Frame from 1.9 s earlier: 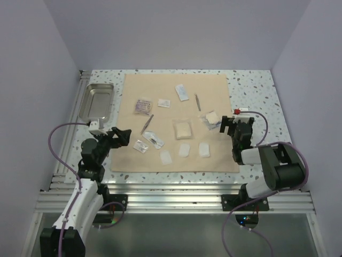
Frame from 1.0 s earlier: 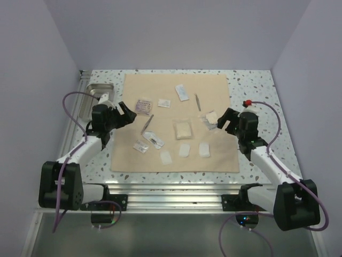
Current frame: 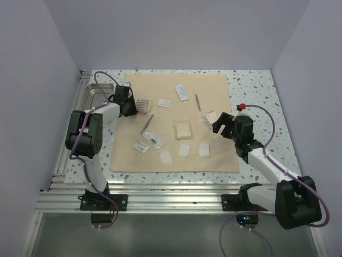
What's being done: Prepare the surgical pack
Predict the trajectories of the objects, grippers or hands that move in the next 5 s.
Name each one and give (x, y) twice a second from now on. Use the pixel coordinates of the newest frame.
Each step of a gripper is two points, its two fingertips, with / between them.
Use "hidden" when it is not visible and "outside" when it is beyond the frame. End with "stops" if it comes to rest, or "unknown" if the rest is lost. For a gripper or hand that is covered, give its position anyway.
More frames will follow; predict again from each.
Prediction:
purple-printed clear packet: (143, 106) (128, 93) (100, 87) (101, 96) (102, 98) (102, 98) (102, 98) (102, 98) (102, 98) hidden (102, 98)
small white labelled packet: (164, 103) (164, 103) (164, 103) (164, 103) (164, 103) (164, 103) (164, 103) (165, 103) (164, 103) (144, 98) (108, 100)
robot's left gripper: (136, 113)/(136, 113) (124, 98)/(124, 98) (96, 90)/(96, 90) (98, 98)/(101, 96) (115, 93)/(130, 89) (146, 109)/(158, 109) (154, 106)/(163, 105) (160, 104)/(163, 103) (160, 105)/(160, 105) (135, 95)/(135, 95) (103, 103)/(103, 103)

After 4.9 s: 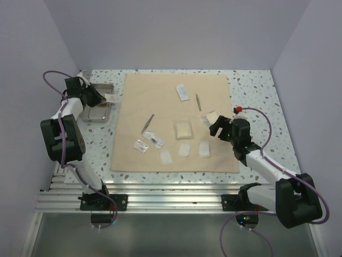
small white labelled packet: (111, 98) (93, 114) hidden hidden (92, 114) (92, 114) hidden hidden hidden (92, 114) hidden
long pale blue-white packet: (182, 93) (182, 93) (182, 93) (182, 93) (182, 93) (182, 93) (168, 93) (140, 94) (113, 94) (100, 104) (95, 111)
robot's left gripper: (106, 99)/(106, 99) (94, 108)/(94, 108) (95, 105)/(106, 99) (144, 90)/(156, 88) (168, 96)/(177, 91) (176, 96)/(182, 92) (182, 96)/(182, 96) (165, 95)/(165, 95) (115, 97)/(115, 97) (93, 106)/(93, 106) (91, 114)/(96, 106)
robot's right gripper: (210, 127)/(224, 130) (210, 127)/(223, 130) (210, 127)/(223, 130) (210, 127)/(224, 130) (209, 120)/(223, 124) (210, 115)/(224, 118) (210, 115)/(224, 118) (211, 118)/(224, 122) (210, 120)/(223, 123) stops

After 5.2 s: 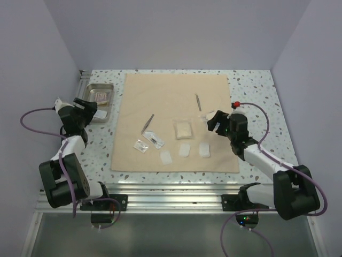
long sterile pouch with dark item: (153, 140) (153, 140) (153, 140) (153, 140) (154, 140) (152, 131) (136, 116) (115, 113) (98, 112) stops
robot's left gripper: (88, 114)/(95, 104) (111, 119)/(122, 110) (131, 136)/(140, 131) (141, 139)/(147, 135) (145, 137)/(148, 135) (150, 133)/(150, 133) (120, 107)/(120, 107) (95, 108)/(95, 108) (88, 108)/(89, 106) (84, 111)/(92, 100) (116, 136)/(125, 129)
robot's right gripper: (208, 122)/(221, 125) (203, 125)/(216, 127) (200, 127)/(213, 128) (200, 127)/(213, 128) (200, 127)/(213, 128) (200, 127)/(213, 128) (200, 127)/(213, 128) (200, 127)/(213, 128) (200, 127)/(213, 129) (199, 127)/(212, 128) (197, 128)/(209, 128)

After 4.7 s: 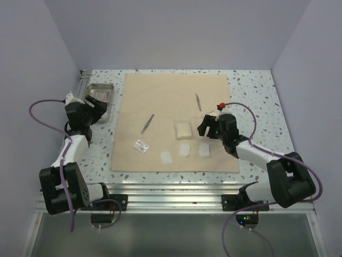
small clear printed sachet: (141, 146) (141, 146) (141, 146) (131, 132) (120, 119) (109, 105) (101, 104) (100, 108) stops
robot's left gripper: (97, 113)/(106, 104) (124, 142)/(131, 136) (130, 147)/(134, 144) (135, 146)/(136, 145) (133, 130)/(133, 130) (101, 104)/(101, 104) (91, 99)/(91, 99) (86, 109)/(92, 99) (133, 118)/(145, 115) (151, 139)/(162, 139) (157, 147)/(163, 148)

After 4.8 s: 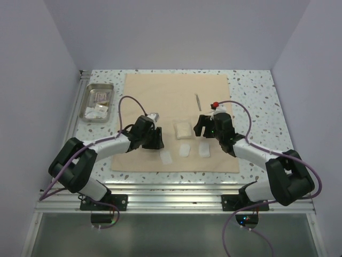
white gauze pad: (166, 157) (166, 157) (165, 156) (137, 127) (112, 103) (102, 106) (100, 110) stops
robot's left gripper: (155, 145)/(163, 146) (160, 151)/(163, 151) (160, 151)/(160, 151) (134, 122)/(134, 122) (107, 95)/(107, 95) (97, 103)/(97, 103) (89, 110)/(94, 102) (133, 103)/(143, 100) (171, 138)/(181, 140) (178, 145)/(186, 147) (185, 146)/(185, 146)

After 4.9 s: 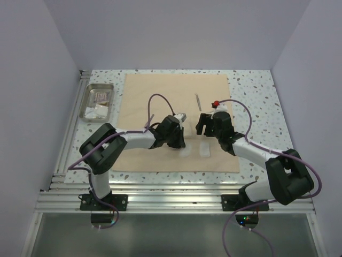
white gauze pad: (185, 150) (158, 131) (130, 111) (94, 105) (99, 110) stops
cream gauze square in clear pouch: (183, 130) (183, 130) (183, 130) (183, 130) (183, 130) (183, 130) (183, 130) (184, 130) (176, 121) (148, 100) (109, 100)
robot's left gripper: (184, 146)/(185, 146) (184, 140)/(184, 140) (141, 111)/(141, 111) (89, 101)/(89, 101) (95, 108)/(97, 105) (124, 100)/(133, 96) (163, 131)/(174, 131) (172, 132)/(180, 133) (179, 131)/(179, 131) (138, 96)/(138, 96) (91, 100)/(91, 100)
robot's right gripper: (196, 126)/(210, 127) (197, 126)/(210, 127) (197, 126)/(210, 127) (197, 126)/(210, 127) (197, 126)/(211, 126) (197, 126)/(211, 126) (199, 126)/(211, 127) (207, 125)/(218, 127) (217, 122)/(227, 127) (214, 114)/(225, 118) (213, 116)/(217, 117)

